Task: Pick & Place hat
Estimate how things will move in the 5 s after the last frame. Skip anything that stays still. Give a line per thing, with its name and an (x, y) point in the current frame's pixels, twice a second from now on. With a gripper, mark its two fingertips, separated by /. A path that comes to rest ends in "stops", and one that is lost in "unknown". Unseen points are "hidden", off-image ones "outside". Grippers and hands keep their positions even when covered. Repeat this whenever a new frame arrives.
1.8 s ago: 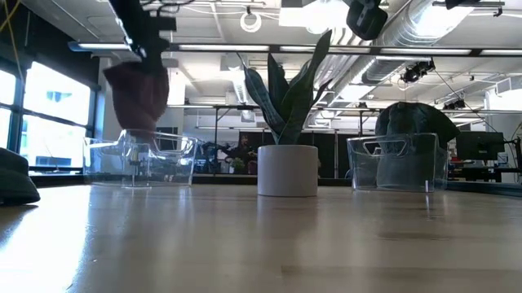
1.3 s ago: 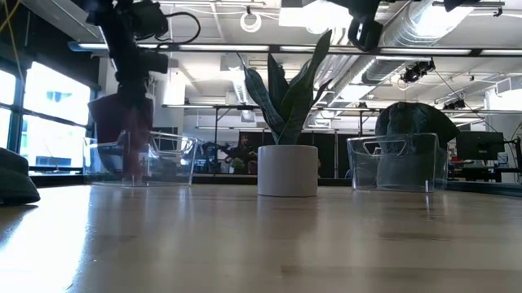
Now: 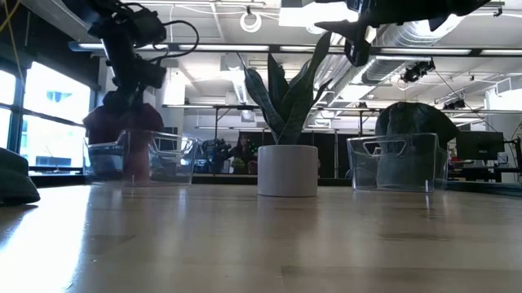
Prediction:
dark green cap: (10, 177) (10, 177) (10, 177) (10, 177) (10, 177) (10, 177) (10, 178) (11, 179) (11, 166) (46, 91) (150, 97)
robot's left gripper: (142, 105)/(141, 106) (125, 94)/(125, 103) (149, 46)/(157, 43) (175, 25)/(177, 12) (179, 7)/outside (63, 60)/(46, 28) outside outside outside (48, 17)/(48, 16) (105, 50)/(105, 50)
robot's right gripper: (315, 4)/(314, 24) outside/(320, 19) (325, 20)/(324, 41) outside outside outside/(496, 9) outside/(425, 11) outside/(425, 10) outside/(420, 12) (385, 3)/(387, 20) outside/(370, 10)

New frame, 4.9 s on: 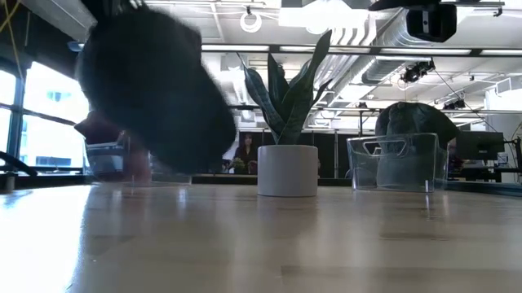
dark green cap: (155, 88) (116, 160) (119, 173) (119, 173) (278, 99) (437, 26) (443, 15) (410, 19) (400, 12) hidden (401, 39)
robot's left gripper: (106, 31)/(106, 31) (83, 105)/(70, 95) (31, 103)/outside (80, 180)/(21, 198) (49, 147)/(46, 147) outside outside outside outside outside outside
robot's right gripper: outside/(371, 12) outside outside/(422, 8) outside/(438, 2) outside outside outside outside outside outside outside

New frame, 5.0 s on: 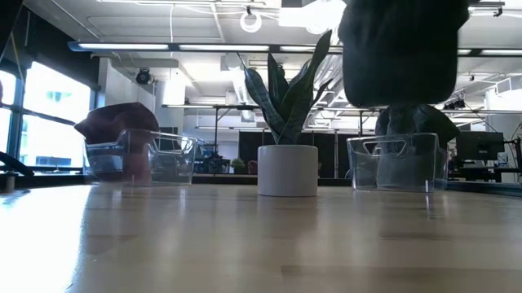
dark green cap: (401, 39) (414, 72) (390, 116) (401, 127) (406, 137) (404, 136) (407, 138) (411, 141) (415, 144) stops
robot's left gripper: outside outside outside (239, 5)/(240, 3) outside outside outside outside (253, 1)/outside (246, 7)/(248, 5) (240, 10)/(241, 9)
robot's right gripper: outside (396, 18)/(396, 18) (392, 76)/(392, 76) (419, 85)/(419, 85) (423, 103)/(426, 102) (416, 101)/(431, 98) (383, 75)/(390, 80) (389, 125)/(390, 124) (389, 106)/(390, 106) (413, 78)/(413, 78) outside

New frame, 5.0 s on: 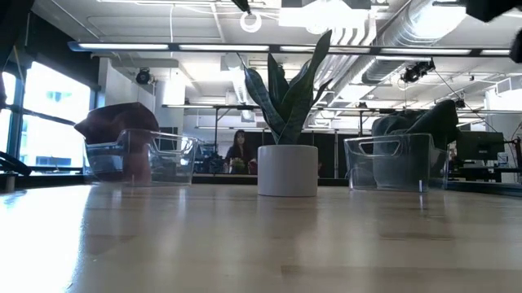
maroon cap: hidden hidden hidden hidden (511, 69) (479, 86) (450, 57) (433, 114) (416, 171) (413, 174) (415, 176)
robot's left gripper: (240, 10)/(241, 9) (243, 8)/(243, 6) (246, 5)/(247, 2) (247, 5)/(248, 2) outside (239, 4)/(239, 0) outside outside outside outside outside
robot's right gripper: outside outside outside outside outside (512, 17)/(511, 20) outside (438, 84)/(439, 87) (451, 92)/(457, 124) (388, 57)/(398, 95) (440, 195)/(446, 203)

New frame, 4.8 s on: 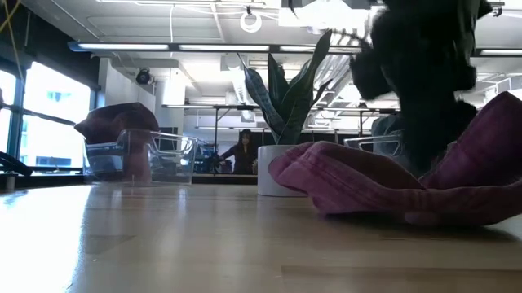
maroon cap: (412, 175) (420, 177) (458, 175) (482, 175) (489, 179) (487, 184) (485, 186) (485, 186) (484, 175) (418, 104) (349, 29)
robot's right gripper: (406, 149)/(416, 166) (447, 183)/(448, 185) outside outside (510, 85)/(516, 99) (516, 199)/(517, 199) outside outside outside outside outside

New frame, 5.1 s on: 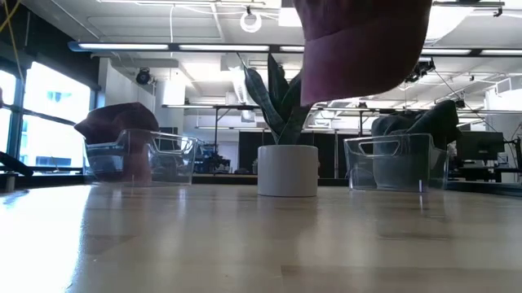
maroon cap: (363, 34) (367, 24) (355, 18) (332, 15) (290, 39) (324, 14) (371, 3) (392, 9) (360, 16) (350, 21) (368, 25)

